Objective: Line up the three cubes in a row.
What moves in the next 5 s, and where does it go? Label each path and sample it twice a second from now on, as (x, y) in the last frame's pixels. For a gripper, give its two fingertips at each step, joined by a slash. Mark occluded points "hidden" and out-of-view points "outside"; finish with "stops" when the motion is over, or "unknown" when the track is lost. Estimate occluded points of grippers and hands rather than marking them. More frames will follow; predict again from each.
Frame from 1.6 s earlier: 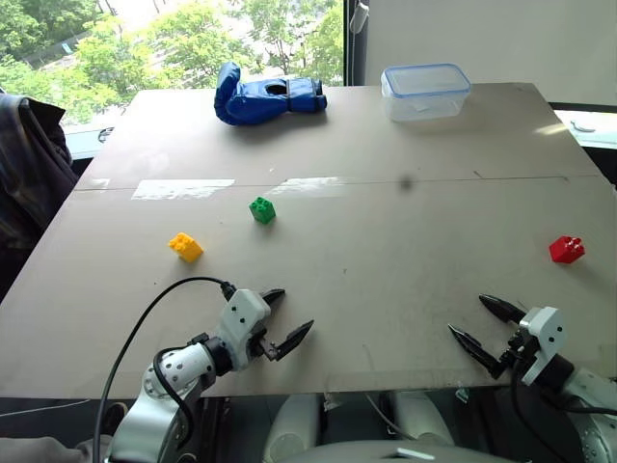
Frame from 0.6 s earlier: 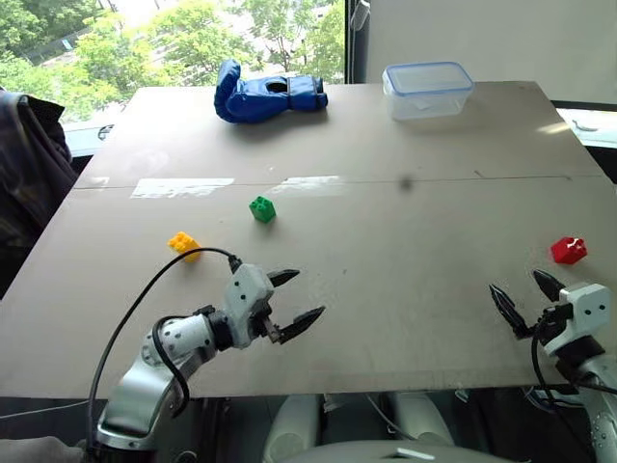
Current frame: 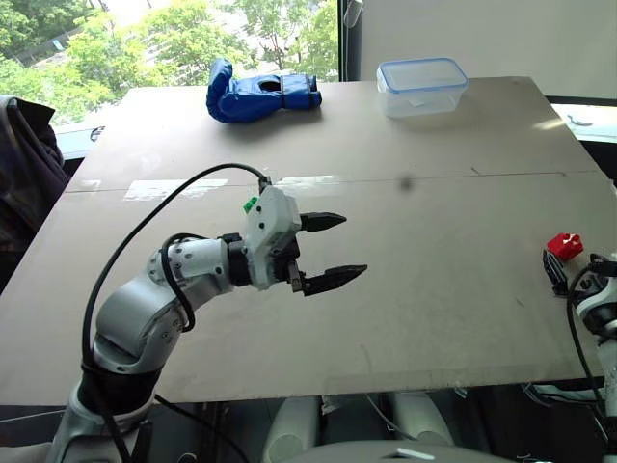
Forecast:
red toy brick: (565, 246) (557, 246) (550, 246) (467, 260) (456, 267) stops
left gripper: (347, 219)/(368, 266) (349, 227)/(366, 277) (351, 234)/(364, 288) (347, 243)/(358, 298) (349, 252)/(361, 310) (350, 253)/(362, 311) (349, 250)/(362, 308) (339, 246)/(355, 298) (291, 230)/(320, 261) (242, 214)/(284, 224) (238, 203)/(279, 214)
right gripper: (544, 250)/(592, 255) (541, 242)/(577, 244) (538, 234)/(563, 233) (455, 250)/(479, 246) (443, 257)/(469, 254) (438, 258)/(477, 255) (439, 259)/(478, 256) (434, 262)/(474, 256) (418, 266)/(452, 249) (401, 270)/(430, 242) (392, 269)/(421, 240)

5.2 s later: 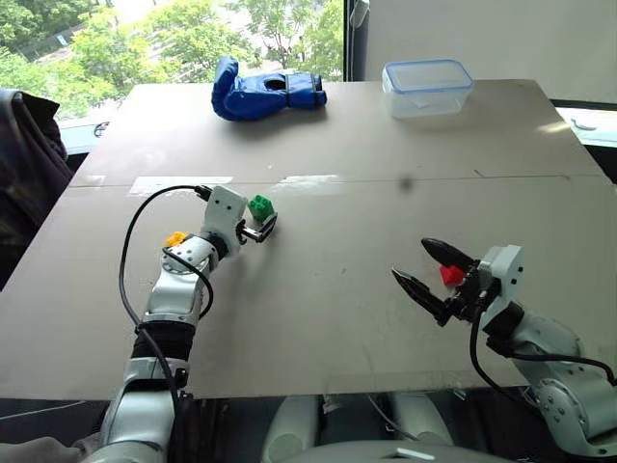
green toy brick: (261, 208) (262, 208) (273, 219) (338, 256) (363, 265) (375, 275) (381, 279) stops
left gripper: (239, 201)/(277, 213) (250, 201)/(286, 218) (268, 213)/(290, 225) (339, 249)/(353, 264) (365, 256)/(374, 277) (378, 266)/(386, 289) (386, 268)/(393, 299) (373, 263)/(381, 304) (346, 257)/(355, 306) (286, 245)/(310, 275) (231, 240)/(266, 251)
right gripper: (390, 268)/(421, 239) (389, 273)/(417, 242) (391, 272)/(420, 241) (418, 267)/(450, 240) (440, 296)/(469, 266) (449, 317)/(476, 283) (446, 321)/(473, 285) (440, 314)/(466, 277) (433, 305)/(458, 264) (418, 299)/(438, 255) (410, 296)/(427, 251)

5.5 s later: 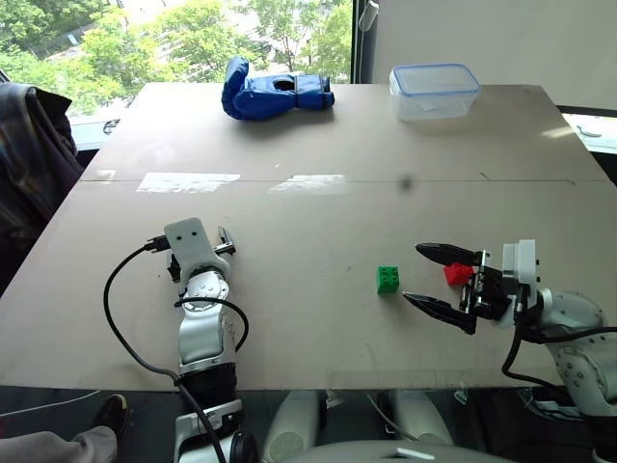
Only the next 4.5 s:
yellow toy brick: hidden (196, 238) (265, 253) (321, 277) (329, 286) stops
left gripper: (175, 234)/(221, 228) (182, 236)/(213, 232) (262, 247)/(278, 258) (323, 267)/(330, 292) (332, 274)/(336, 302) (335, 270)/(337, 298) (339, 266)/(336, 301) (330, 263)/(326, 308) (302, 278)/(311, 319) (268, 304)/(297, 335)
right gripper: (402, 293)/(415, 247) (402, 295)/(415, 248) (404, 300)/(419, 255) (409, 304)/(425, 261) (410, 305)/(428, 261) (410, 305)/(428, 261) (410, 305)/(427, 260) (409, 305)/(426, 262) (427, 312)/(445, 273) (459, 323)/(477, 291)

